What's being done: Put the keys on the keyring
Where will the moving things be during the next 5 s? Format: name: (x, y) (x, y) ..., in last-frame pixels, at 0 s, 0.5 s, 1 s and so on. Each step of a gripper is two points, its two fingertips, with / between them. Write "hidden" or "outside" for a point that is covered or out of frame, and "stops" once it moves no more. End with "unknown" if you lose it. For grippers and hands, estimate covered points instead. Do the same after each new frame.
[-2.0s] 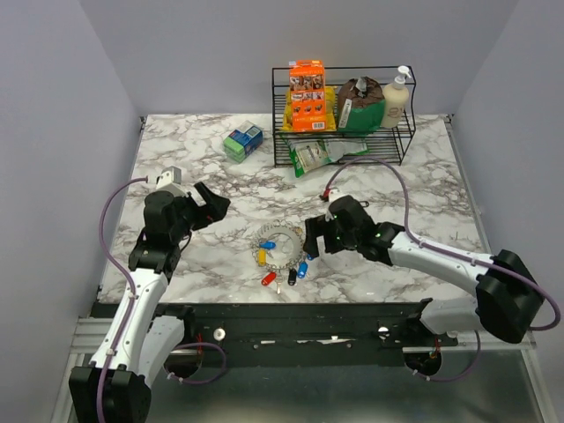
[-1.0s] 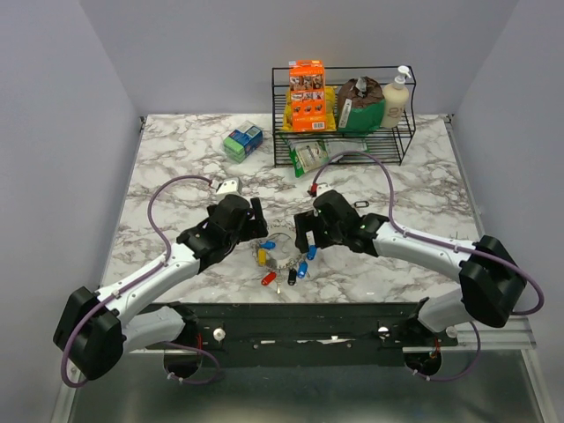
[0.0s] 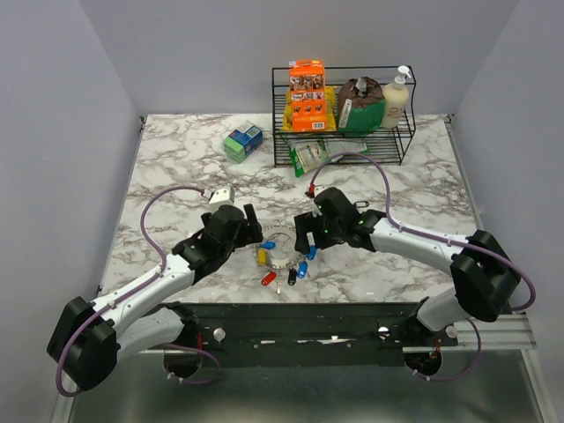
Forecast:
robot's left gripper: (233, 231)/(259, 226) (238, 235)/(264, 231) (241, 239)/(267, 234) (234, 244)/(257, 236) (245, 248)/(260, 243) (257, 241)/(265, 239) (260, 244)/(260, 244) (235, 247)/(252, 239) (233, 249)/(252, 241) (242, 244)/(262, 238) (248, 239)/(266, 234)
robot's right gripper: (296, 248)/(319, 240) (291, 247)/(312, 239) (286, 252)/(306, 242) (283, 251)/(304, 241) (284, 249)/(306, 240) (286, 251)/(308, 242) (287, 252)/(310, 243) (288, 253)/(311, 243) (294, 255)/(316, 249) (289, 253)/(308, 252) (286, 254)/(305, 255)

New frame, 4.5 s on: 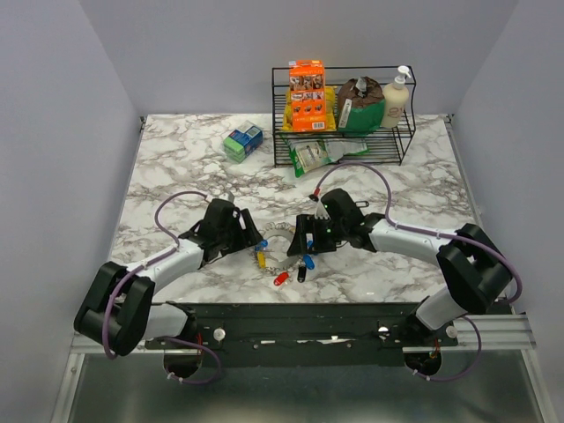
robot's left gripper: (243, 244)/(262, 237) (248, 239)/(266, 234) (254, 241)/(266, 237) (256, 244)/(266, 241) (250, 252)/(265, 247) (233, 252)/(254, 247) (241, 252)/(261, 248) (242, 248)/(262, 244) (236, 245)/(254, 238) stops
robot's right gripper: (288, 253)/(308, 252) (286, 255)/(305, 256) (284, 256)/(302, 258) (275, 246)/(294, 248) (273, 235)/(293, 236) (287, 236)/(307, 232) (282, 261)/(301, 250) (279, 267)/(294, 254) (272, 264)/(283, 254) (269, 264)/(276, 257) (270, 266)/(276, 260)

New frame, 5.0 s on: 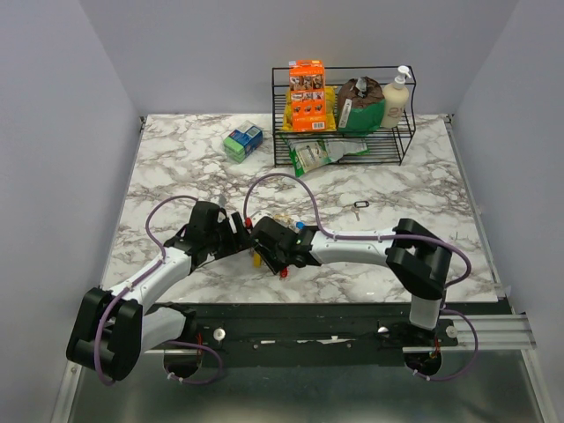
metal disc keyring with coloured key tags: (272, 240) (275, 237) (278, 235) (281, 234) (282, 234) (282, 234) (282, 234) (282, 235) (280, 238) (280, 241) (277, 244)
robot's left gripper: (238, 248)/(256, 242) (238, 251)/(255, 245) (238, 251)/(255, 245) (238, 236)/(256, 230) (249, 224)/(265, 221) (277, 232)/(277, 232) (282, 234)/(282, 234) (281, 239)/(281, 239) (279, 243)/(279, 243) (277, 248)/(277, 248) (278, 251)/(278, 251)
robot's right gripper: (270, 266)/(276, 260) (274, 263)/(276, 261) (282, 257)/(282, 257) (289, 255)/(293, 252) (296, 252)/(311, 245) (290, 264)/(291, 263) (285, 266)/(285, 266) (298, 266)/(298, 266) (311, 261)/(311, 261) (307, 259)/(307, 259) (295, 262)/(298, 260)

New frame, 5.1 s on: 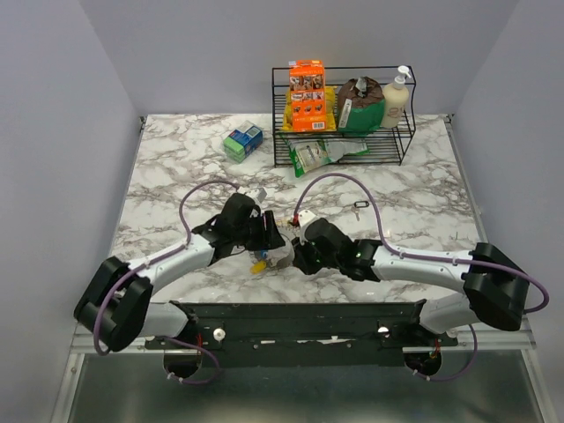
robot's left gripper: (272, 243)/(285, 243) (271, 242)/(287, 248) (282, 254)/(292, 263) (287, 260)/(292, 264) (286, 261)/(291, 265) (293, 262)/(293, 262) (293, 261)/(293, 261) (295, 254)/(301, 258) (286, 252)/(293, 258) (282, 255)/(288, 260) (284, 260)/(290, 266)
robot's right gripper: (294, 262)/(298, 259) (308, 249)/(314, 246) (312, 248)/(318, 246) (315, 249)/(320, 247) (315, 249)/(320, 247) (315, 249)/(320, 247) (314, 251)/(319, 249) (313, 254)/(319, 251) stops

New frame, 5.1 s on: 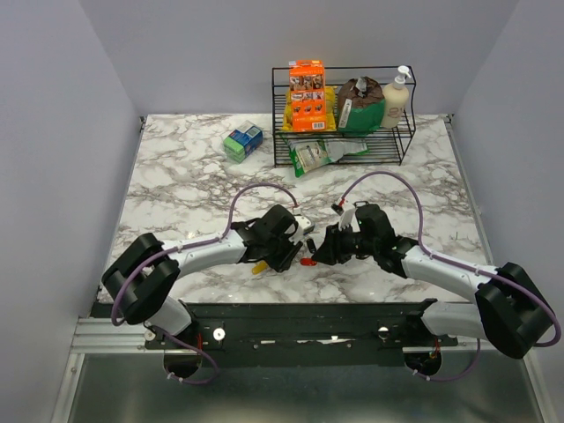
metal disc keyring with coloured key tags: (283, 244) (283, 244) (276, 250) (277, 253) (290, 264) (301, 277) (303, 282) (302, 283) stops
robot's left gripper: (284, 262)/(290, 267) (289, 262)/(291, 264) (292, 259)/(292, 259) (296, 249)/(296, 249) (302, 257)/(302, 257) (308, 263)/(308, 263) (309, 267)/(309, 267) (311, 267)/(311, 267) (309, 267)/(309, 267) (308, 264)/(308, 264) (302, 264)/(302, 264)
robot's right gripper: (312, 257)/(318, 254) (312, 257)/(318, 253) (313, 257)/(319, 253) (313, 255)/(325, 241) (314, 263)/(320, 242) (312, 272)/(314, 251) (310, 272)/(311, 257) (308, 268)/(308, 264) (308, 268)/(308, 267) (309, 264)/(309, 263) (309, 265)/(310, 262)

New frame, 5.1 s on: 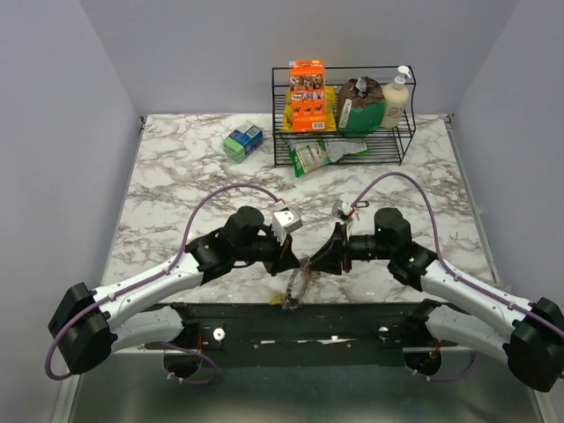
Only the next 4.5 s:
metal disc keyring with coloured key tags: (298, 282) (298, 279) (299, 279) (302, 281) (304, 282) (305, 282) (306, 282) (305, 276) (306, 273) (306, 269)
robot's left gripper: (301, 264)/(301, 264) (300, 263)/(300, 263) (304, 263)/(304, 263) (306, 263)/(306, 263) (306, 261)/(306, 261) (307, 261)/(307, 261) (307, 259)/(307, 259) (298, 239)/(306, 255) (287, 233)/(291, 244) (295, 240)/(297, 250)
robot's right gripper: (309, 267)/(310, 260) (309, 273)/(308, 259) (306, 273)/(305, 260) (304, 270)/(303, 258) (305, 269)/(304, 264) (305, 266)/(305, 266) (305, 264)/(305, 264) (305, 258)/(305, 258) (308, 257)/(308, 257) (309, 252)/(309, 252)

